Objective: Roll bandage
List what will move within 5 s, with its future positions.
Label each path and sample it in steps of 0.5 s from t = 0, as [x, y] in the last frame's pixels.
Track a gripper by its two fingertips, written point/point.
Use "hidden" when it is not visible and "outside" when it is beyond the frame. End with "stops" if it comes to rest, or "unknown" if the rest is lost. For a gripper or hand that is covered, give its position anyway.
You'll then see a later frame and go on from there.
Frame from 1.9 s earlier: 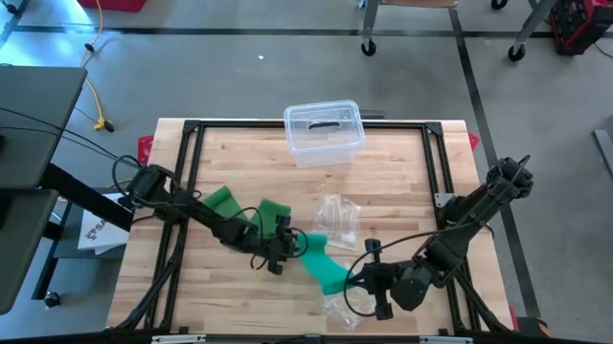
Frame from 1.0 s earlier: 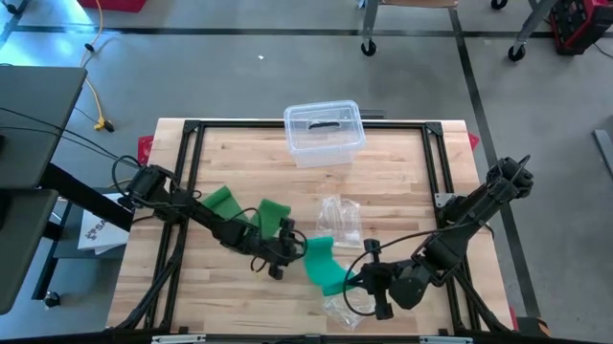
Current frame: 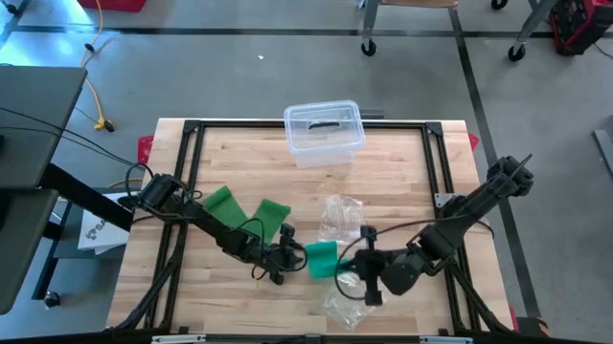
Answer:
teal elastic bandage: [323, 259] [319, 225] [319, 219] [317, 216] [317, 215] [317, 215] [317, 215] [316, 217] [316, 216] [314, 216] [310, 215]
robot's left gripper: [305, 250]/[303, 259] [305, 250]/[303, 259] [305, 250]/[303, 259] [303, 250]/[302, 259] [305, 250]/[304, 259] [303, 245]/[304, 254] [305, 247]/[305, 256] [305, 249]/[305, 258] [306, 246]/[306, 254] [305, 239]/[305, 248] [301, 237]/[301, 246]
robot's right gripper: [339, 266]/[339, 266] [325, 203]/[325, 203] [322, 180]/[324, 174] [347, 247]/[346, 235] [340, 246]/[341, 238] [337, 249]/[338, 241] [333, 251]/[334, 244] [333, 251]/[334, 244] [331, 251]/[332, 243] [326, 252]/[326, 244] [319, 244]/[320, 235]

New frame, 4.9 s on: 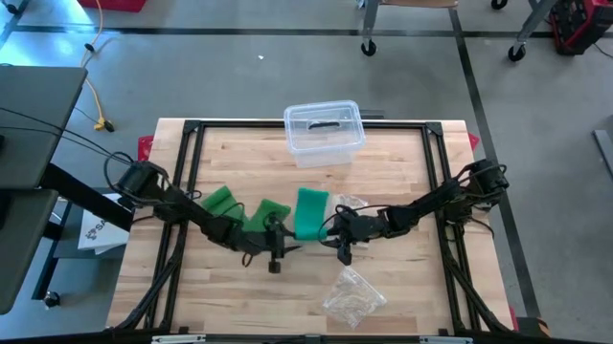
teal elastic bandage: [310, 215] [309, 216] [308, 223] [301, 236] [310, 240] [325, 247] [313, 226] [313, 227] [314, 230] [319, 243] [320, 250]
robot's left gripper: [301, 237]/[301, 246] [303, 234]/[304, 243] [300, 238]/[300, 239] [284, 234]/[285, 234] [300, 243]/[300, 244] [316, 222]/[316, 222] [304, 202]/[305, 202] [304, 205]/[304, 206] [304, 205]/[304, 206] [302, 214]/[302, 215] [304, 232]/[305, 233]
robot's right gripper: [321, 244]/[323, 236] [317, 247]/[318, 239] [322, 245]/[323, 235] [340, 262]/[341, 251] [337, 283]/[338, 273] [349, 315]/[347, 304] [330, 254]/[330, 249] [327, 250]/[327, 245] [329, 250]/[329, 250] [337, 285]/[337, 285] [340, 273]/[340, 273]

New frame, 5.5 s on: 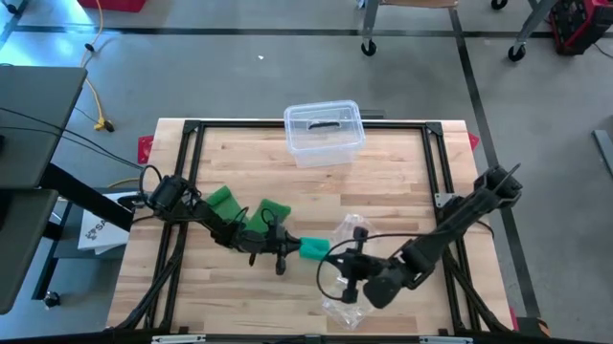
teal elastic bandage: [315, 249] [313, 249] [314, 249] [318, 251] [322, 253] [324, 251] [321, 242] [319, 234] [318, 224] [319, 219] [324, 220]
clear plastic bag: [352, 241] [356, 247] [357, 247] [357, 247] [357, 247] [358, 247] [358, 248] [359, 248] [360, 252] stops
robot's left gripper: [306, 244]/[306, 245] [304, 247]/[305, 252] [302, 248]/[302, 255] [304, 249]/[304, 256] [302, 250]/[302, 257] [304, 254]/[303, 261] [304, 250]/[303, 257] [305, 241]/[306, 248] [305, 234]/[306, 241] stops
robot's right gripper: [325, 258]/[325, 258] [325, 254]/[325, 254] [330, 247]/[330, 247] [334, 251]/[334, 251] [343, 250]/[343, 250] [340, 243]/[340, 243] [327, 234]/[327, 234] [324, 226]/[324, 226] [321, 215]/[321, 215] [322, 211]/[322, 211] [338, 196]/[341, 193]

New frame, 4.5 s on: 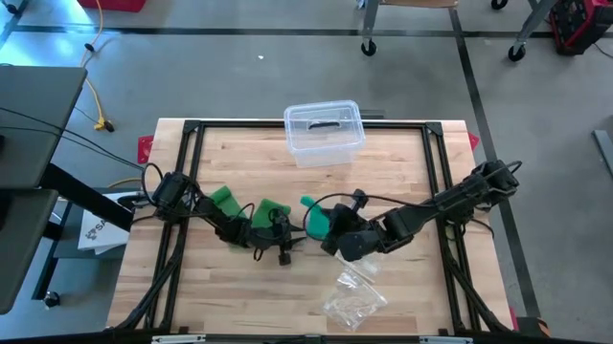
teal elastic bandage: [319, 219] [324, 220] [326, 221] [326, 221] [326, 221] [328, 223] [330, 224] [330, 225] [330, 226] [330, 228] [329, 233]
robot's left gripper: [305, 230]/[306, 237] [305, 232]/[306, 239] [305, 238]/[305, 244] [307, 238]/[308, 245] [305, 229]/[307, 235] [315, 235]/[316, 242] [315, 235]/[316, 242] [315, 238]/[316, 244] [319, 237]/[320, 244] [321, 238]/[322, 245] [324, 249]/[324, 249]
robot's right gripper: [322, 211]/[322, 211] [338, 196]/[341, 193] [351, 227]/[356, 216] [337, 244]/[341, 234] [334, 243]/[338, 233] [329, 239]/[333, 229] [338, 245]/[341, 238] [341, 246]/[344, 239] [342, 252]/[346, 245] [338, 254]/[341, 247] [337, 256]/[339, 248]

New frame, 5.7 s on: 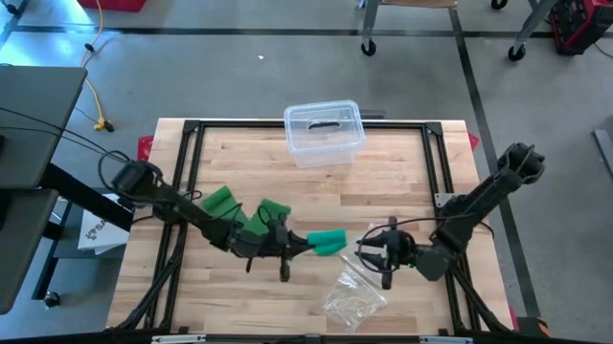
teal elastic bandage: [327, 241] [326, 236] [325, 231] [326, 230] [327, 228] [326, 226] [325, 225] [329, 236] [338, 247] [345, 247] [327, 240]
robot's left gripper: [316, 244]/[316, 244] [315, 243]/[315, 243] [315, 235]/[315, 235] [317, 240]/[317, 240] [316, 220]/[316, 220] [316, 218]/[316, 219] [316, 217]/[316, 217] [314, 214]/[314, 214] [328, 218]/[328, 218] [331, 221]/[330, 222] [311, 197]/[311, 197]
robot's right gripper: [354, 252]/[356, 242] [347, 276]/[347, 266] [338, 258]/[338, 249] [338, 270]/[337, 261] [338, 269]/[337, 261] [333, 239]/[333, 231] [333, 248]/[333, 245] [340, 280]/[340, 280] [337, 296]/[337, 296] [342, 290]/[342, 290] [337, 312]/[337, 312]

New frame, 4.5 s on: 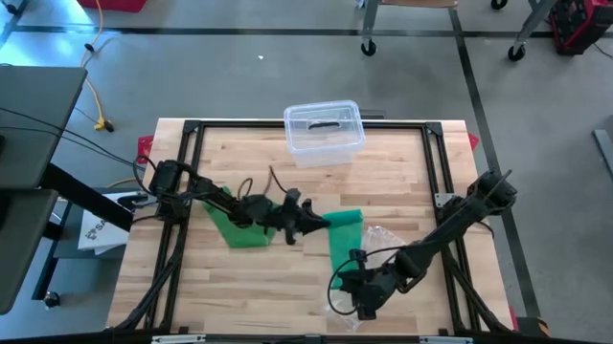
teal elastic bandage: [345, 247] [327, 240] [322, 237] [322, 243] [322, 246] stops
robot's left gripper: [331, 221]/[330, 222] [311, 197]/[311, 197] [305, 208]/[305, 208] [307, 221]/[307, 222] [305, 231]/[305, 231] [308, 233]/[308, 235] [308, 240]/[308, 242] [307, 242]/[307, 247] [310, 241]/[309, 249] [310, 242]/[309, 250] [307, 248]/[305, 257]
robot's right gripper: [342, 290]/[342, 290] [337, 312]/[337, 312] [340, 289]/[340, 289] [336, 281]/[336, 281] [335, 278]/[335, 278] [331, 277]/[331, 277] [328, 273]/[328, 273] [328, 275]/[328, 275] [328, 276]/[328, 276] [328, 276]/[328, 276] [326, 268]/[326, 268]

